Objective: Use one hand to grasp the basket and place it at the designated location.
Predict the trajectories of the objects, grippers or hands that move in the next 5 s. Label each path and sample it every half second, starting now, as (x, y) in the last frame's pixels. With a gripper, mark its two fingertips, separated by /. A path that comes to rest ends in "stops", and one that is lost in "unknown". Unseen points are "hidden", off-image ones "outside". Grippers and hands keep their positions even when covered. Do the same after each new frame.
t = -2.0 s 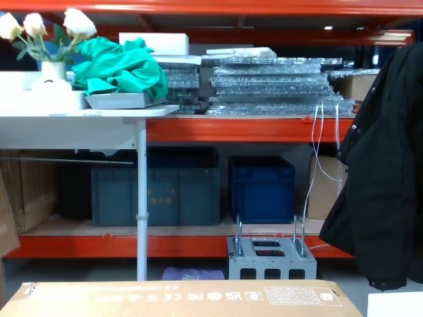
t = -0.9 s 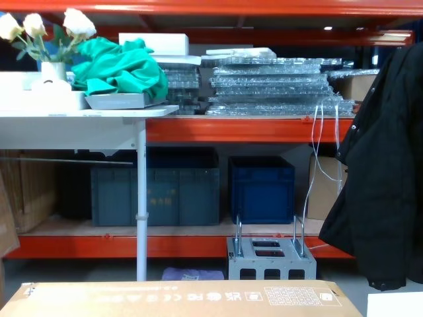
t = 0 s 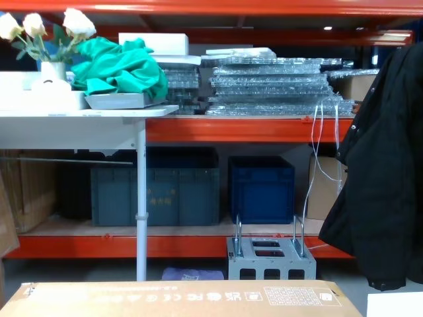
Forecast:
clear plastic basket with brown handle: hidden hidden hidden hidden hidden hidden hidden hidden (411, 98) (406, 175) (381, 208)

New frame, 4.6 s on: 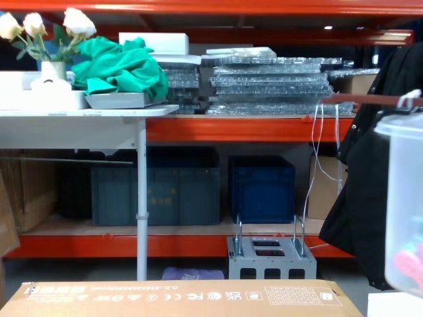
clear plastic basket with brown handle: (405, 195) (375, 211) (345, 228) (315, 240) (284, 252) (268, 268) (251, 284) (253, 293) (265, 298) (271, 304) (278, 310)
black robot gripper: outside outside outside outside (391, 254)/(374, 236) (380, 280)/(361, 270) (368, 306)/(348, 303) (367, 316)/(347, 316) (372, 316)/(354, 316) (377, 316)/(357, 316) (393, 316)/(342, 316)

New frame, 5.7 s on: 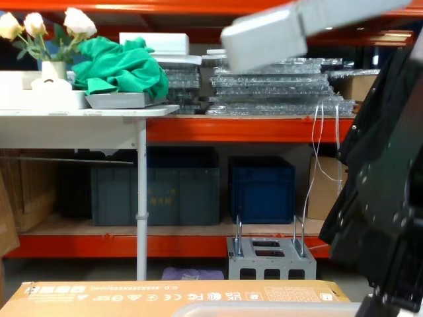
clear plastic basket with brown handle: (284, 310) (294, 310) (294, 310) (294, 310) (294, 310) (294, 310) (294, 310) (293, 309) (286, 304) (279, 296) (282, 281)
black robot gripper: (370, 316)/(342, 262) (385, 244)/(346, 185) (390, 222)/(350, 166) (389, 258)/(347, 219) (389, 295)/(343, 271) (390, 316)/(343, 308) (388, 316)/(345, 316) (378, 316)/(347, 316) (369, 316)/(350, 316) (362, 316)/(349, 316) (357, 304)/(348, 297)

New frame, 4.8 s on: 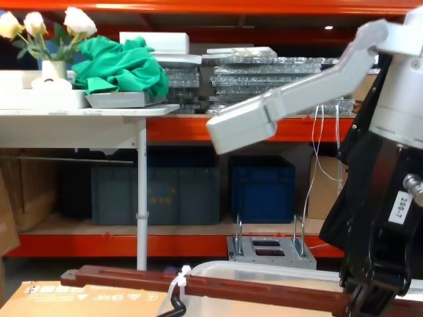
clear plastic basket with brown handle: (281, 292) (284, 265) (315, 245) (348, 223) (381, 200) (401, 182) hidden hidden hidden hidden hidden
black robot gripper: (358, 316)/(348, 316) (354, 285)/(349, 267) (388, 223)/(387, 210) (415, 173)/(418, 165) outside outside outside outside outside outside outside

